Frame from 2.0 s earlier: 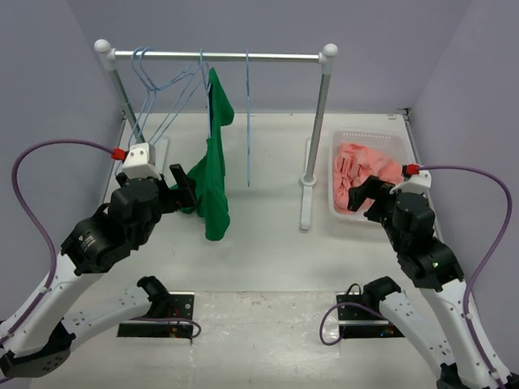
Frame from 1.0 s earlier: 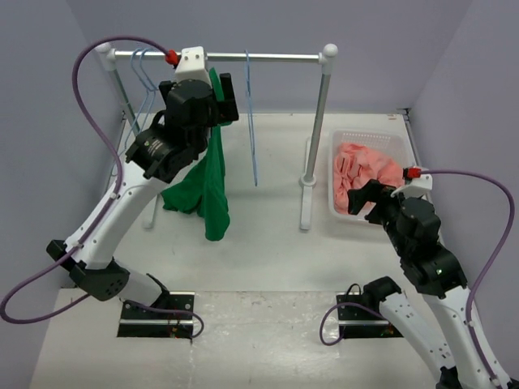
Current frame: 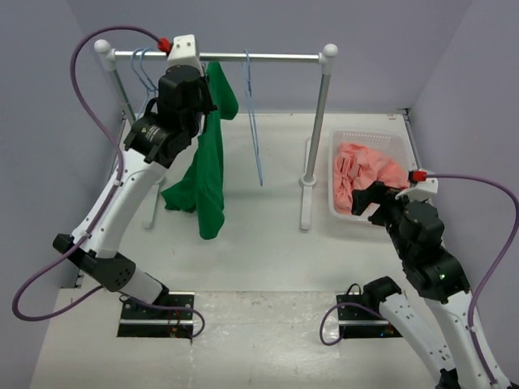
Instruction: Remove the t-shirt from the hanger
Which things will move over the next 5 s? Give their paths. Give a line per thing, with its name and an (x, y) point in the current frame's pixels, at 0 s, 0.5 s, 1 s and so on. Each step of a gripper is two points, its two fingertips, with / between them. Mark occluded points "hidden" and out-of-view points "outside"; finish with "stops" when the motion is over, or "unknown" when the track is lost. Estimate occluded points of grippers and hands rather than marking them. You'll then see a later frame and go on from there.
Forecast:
green t-shirt: (206, 160) (197, 177) (195, 240) (192, 259) (211, 250) (211, 249) (210, 254) (206, 252) (205, 245) (211, 249) (211, 249)
blue wire hanger: (205, 107) (185, 136) (191, 201) (197, 231) (200, 225) (204, 208) (206, 182) (205, 159) (205, 124) (221, 113) (177, 120)
robot's left gripper: (203, 89)/(203, 89) (179, 113)/(179, 113) (199, 199)/(199, 199) (212, 233)/(212, 233) (209, 225)/(209, 225) (199, 211)/(199, 211) (209, 177)/(209, 177) (198, 164)/(198, 164) (198, 125)/(198, 125) (216, 102)/(216, 102) (156, 106)/(156, 106)
robot's right gripper: (355, 190)/(385, 197) (337, 198)/(366, 198) (297, 222)/(319, 205) (269, 241)/(283, 217) (276, 222)/(276, 222) (298, 202)/(299, 202) (274, 233)/(274, 232) (274, 231)/(294, 214) (270, 237)/(285, 215) (272, 235)/(288, 213) (274, 235)/(292, 215)

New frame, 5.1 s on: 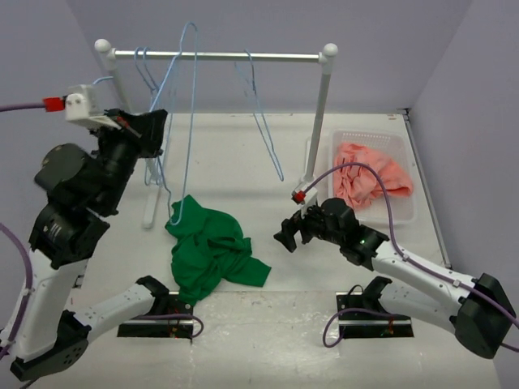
green t-shirt: (211, 249) (211, 249) (211, 249) (211, 249) (211, 249) (211, 249) (211, 249) (211, 249) (211, 249) (216, 247) (245, 237)
blue wire hanger: (170, 122) (180, 124) (181, 167) (195, 127) (198, 87) (190, 94) (183, 106) (191, 108) (181, 100) (188, 96) (187, 98)
white clothes rack: (219, 122) (216, 110) (216, 110) (215, 111) (216, 110) (214, 111) (208, 116) stops
blue wire hanger: (259, 113) (252, 99) (247, 103) (248, 104) (240, 100) (241, 99) (238, 106) (242, 104) (239, 108) (245, 109) (238, 109)
robot's left gripper: (164, 110)/(164, 110) (179, 116)/(179, 116) (179, 148)/(179, 148) (201, 98)/(201, 98) (202, 52)/(202, 52) (198, 80)/(198, 80) (162, 88)/(199, 88) (143, 134)/(179, 131) (144, 190)/(177, 186) stops
robot's right gripper: (274, 235)/(292, 216) (272, 234)/(291, 215) (272, 233)/(290, 214) (276, 228)/(296, 209) (284, 225)/(306, 207) (287, 225)/(311, 209) (287, 225)/(309, 208) (280, 227)/(302, 209) (214, 269)/(226, 241) (206, 269)/(216, 251) (252, 228)/(254, 226)

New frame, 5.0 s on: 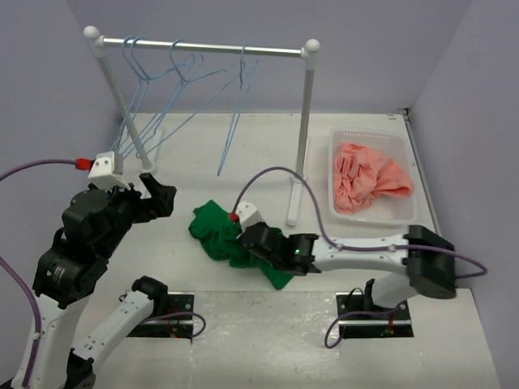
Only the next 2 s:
green t-shirt: (239, 242) (347, 149) (381, 138) (367, 181) (369, 186)
robot's left gripper: (141, 191)/(174, 188) (152, 189)/(184, 186) stops
robot's right gripper: (249, 235)/(251, 233) (356, 127)/(360, 127) (395, 115)/(399, 116) (363, 174)/(391, 185) (381, 187)/(410, 204)

